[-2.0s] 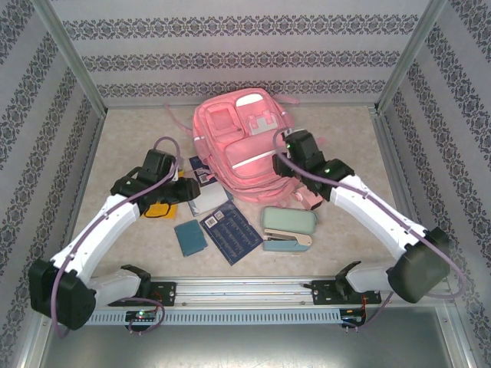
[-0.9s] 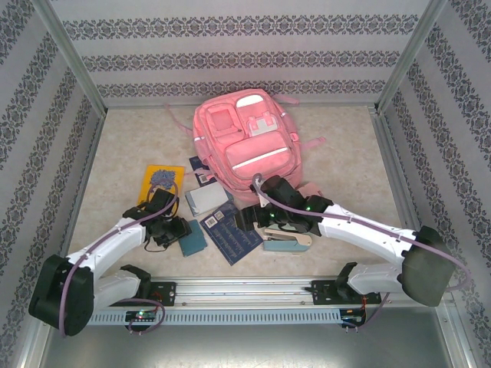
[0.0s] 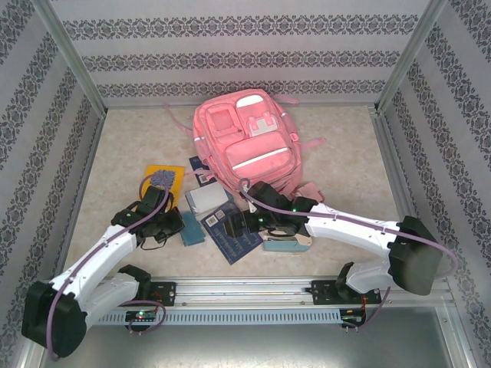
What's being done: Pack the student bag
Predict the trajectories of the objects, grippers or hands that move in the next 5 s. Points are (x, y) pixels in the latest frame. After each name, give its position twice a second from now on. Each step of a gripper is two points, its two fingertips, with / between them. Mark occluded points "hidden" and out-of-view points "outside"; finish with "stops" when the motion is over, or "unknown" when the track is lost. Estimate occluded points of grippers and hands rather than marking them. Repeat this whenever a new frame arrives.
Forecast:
pink backpack: (247, 144) (247, 144) (247, 144) (247, 144) (247, 144) (247, 144) (248, 144) (243, 141) (231, 134) (218, 127) (216, 137)
teal wallet: (189, 228) (205, 218) (213, 218) (234, 211) (272, 203) (292, 201) (295, 201) (291, 193) (282, 176) (273, 159) (257, 144)
robot's left gripper: (181, 226)/(181, 226) (196, 214)/(196, 214) (205, 210)/(205, 210) (207, 213)/(214, 210) (234, 168)/(246, 169) (256, 156)/(267, 161) (267, 161)/(268, 162) (256, 135)/(256, 135) (214, 85)/(214, 85) (206, 86)/(206, 86) (211, 99)/(211, 99)
robot's right gripper: (229, 227)/(252, 220) (212, 210)/(227, 213) (213, 208)/(220, 212) (223, 208)/(225, 209) (284, 189)/(285, 190) (297, 195)/(298, 196) (298, 192)/(300, 194) (298, 185)/(299, 186) (282, 169)/(284, 170) (277, 153)/(278, 155) (263, 132)/(264, 134)

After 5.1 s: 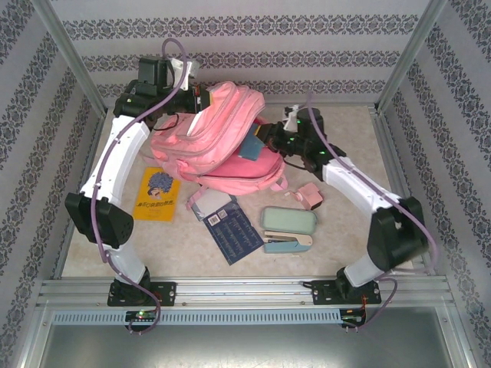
pink backpack: (217, 140) (217, 140) (211, 137) (204, 139) (206, 146) (207, 150) (205, 149) (205, 148) (205, 147) stops
robot's left gripper: (210, 98)/(210, 98) (212, 99)/(212, 99) (200, 95)/(200, 95) (202, 101)/(202, 101) (208, 113)/(208, 113) (205, 125)/(214, 123) (220, 142)/(235, 149) (219, 143)/(238, 154) (227, 141)/(227, 141) (222, 136)/(222, 136) (199, 126)/(199, 126)
robot's right gripper: (255, 133)/(257, 135) (221, 127)/(226, 139) (228, 118)/(235, 129) (250, 133)/(258, 143) (246, 124)/(252, 135) (237, 130)/(238, 132) (236, 126)/(236, 127) (234, 123)/(234, 125) (234, 123)/(234, 125) (241, 118)/(244, 129) (266, 152)/(276, 159)

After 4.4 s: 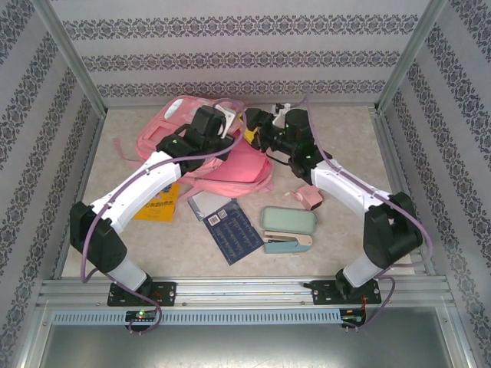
pink backpack: (205, 147) (203, 145) (201, 143) (199, 155) (191, 168) stops
teal wallet: hidden hidden (200, 150) (201, 161) (198, 169) hidden hidden hidden hidden hidden hidden
pink pencil sharpener: (309, 196) (309, 196) (309, 196) (309, 196) (309, 196) (310, 196) (312, 196) (312, 196) (312, 195) (313, 190) (315, 184)
yellow book: (156, 194) (156, 197) (156, 199) (158, 214) stops
robot's left gripper: (224, 137)/(225, 138) (202, 127)/(202, 127) (186, 120)/(186, 120) (187, 146)/(187, 146) (201, 161)/(201, 161) (205, 167)/(205, 167) stops
robot's right gripper: (238, 116)/(241, 128) (262, 144)/(271, 152) (272, 173)/(284, 179) (279, 182)/(293, 187) (302, 190)/(324, 201) (300, 188)/(326, 197) (301, 188)/(326, 189) (318, 181)/(340, 189) (306, 189)/(332, 194) (308, 193)/(327, 197) (312, 189)/(328, 195)

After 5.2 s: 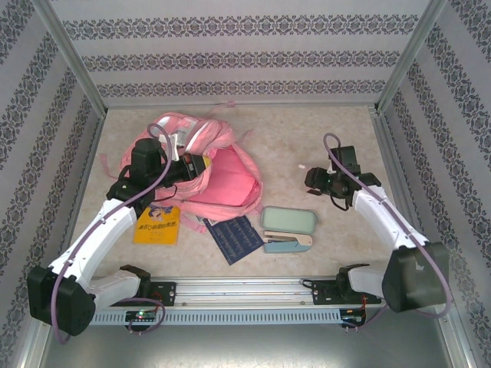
pink backpack: (193, 166) (197, 164) (199, 159) (199, 154) (193, 154) (196, 165) stops
pink pencil sharpener: (315, 182) (257, 173) (215, 159) hidden hidden hidden hidden hidden hidden hidden hidden
blue and cream stapler: (288, 242) (288, 242) (288, 242) (288, 242) (288, 242) (288, 242) (288, 242) (288, 242) (286, 223) stops
mint green pencil case: (289, 220) (289, 220) (289, 220) (289, 220) (289, 220) (289, 220) (289, 220) (288, 219) (278, 202) stops
yellow book: (158, 217) (159, 218) (160, 219) (160, 219) (160, 222) (161, 228) stops
robot's left gripper: (207, 161)/(208, 161) (205, 150)/(205, 150) (206, 143)/(206, 143) (207, 139)/(207, 139) (201, 141)/(201, 141) (203, 153)/(203, 153) stops
robot's right gripper: (310, 180)/(326, 186) (244, 168)/(257, 173) (202, 157)/(215, 164) (184, 151)/(199, 163) (200, 157)/(216, 163) (250, 183)/(274, 181) (284, 227)/(306, 237) (289, 238)/(305, 256) (285, 204)/(302, 218) (284, 220)/(299, 230) (282, 222)/(295, 232)

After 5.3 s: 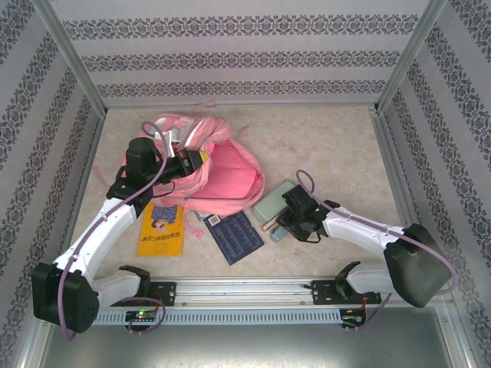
pink backpack: (196, 164) (196, 164) (197, 163) (199, 162) (198, 161) (195, 157) (197, 164) (199, 171) (200, 178) stops
blue and cream stapler: (286, 222) (294, 222) (267, 191) (239, 160) hidden hidden hidden hidden hidden hidden hidden
mint green pencil case: (277, 202) (276, 201) (276, 201) (276, 201) (276, 201) (276, 202) (278, 206) (282, 209) (285, 212) stops
robot's left gripper: (205, 155)/(205, 155) (205, 155)/(205, 155) (205, 151)/(205, 151) (205, 149)/(205, 149) (201, 145)/(201, 145) (200, 143)/(200, 143) (209, 157)/(209, 157) (202, 181)/(206, 181) (192, 178)/(206, 179) (201, 182)/(218, 188) (203, 181)/(204, 181)
robot's right gripper: (282, 222)/(291, 230) (293, 224)/(299, 229) (277, 192)/(283, 195) (229, 164)/(235, 166) (188, 148)/(197, 158) (185, 149)/(196, 159) (217, 152)/(222, 155) (211, 181)/(213, 182) (202, 176)/(203, 177) (201, 174)/(202, 175) (201, 178)/(203, 180)

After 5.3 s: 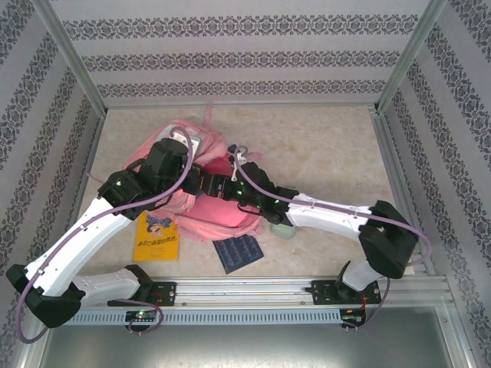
pink backpack: (196, 180) (194, 172) (191, 161) (192, 164) (195, 168) (198, 173) (214, 177) (230, 182) (236, 184) (231, 177) (229, 167)
teal wallet: (196, 188) (197, 179) (197, 172) (197, 173) (198, 175) (201, 177) (218, 182) (236, 186) (243, 188) (238, 184) (232, 178)
mint green pencil case: (287, 213) (287, 213) (287, 213) (286, 213) (286, 213) (286, 212) (301, 201) (316, 190) (303, 180) (279, 175) hidden
navy book with QR codes: (234, 241) (234, 241) (234, 241) (234, 241) (234, 241) (234, 241) (234, 248) (235, 255) stops
white and grey notebook: hidden hidden (212, 209) hidden hidden hidden hidden hidden (226, 218) stops
robot's left gripper: (197, 167)/(198, 168) (179, 124)/(180, 124) (189, 120)/(190, 120) (198, 148)/(199, 148) (200, 154)/(200, 154) (201, 155)/(201, 155) (210, 148)/(210, 148) (248, 143)/(248, 143) (246, 153)/(247, 154) (239, 143)/(239, 143) (226, 121)/(226, 121)
robot's right gripper: (203, 182)/(217, 184) (232, 179)/(252, 177) (241, 182)/(261, 179) (270, 184)/(296, 189) (282, 207)/(308, 220) (272, 208)/(296, 219) (284, 204)/(302, 215) (301, 190)/(318, 199) (294, 186)/(310, 192) (249, 173)/(261, 183) (202, 135)/(216, 153)

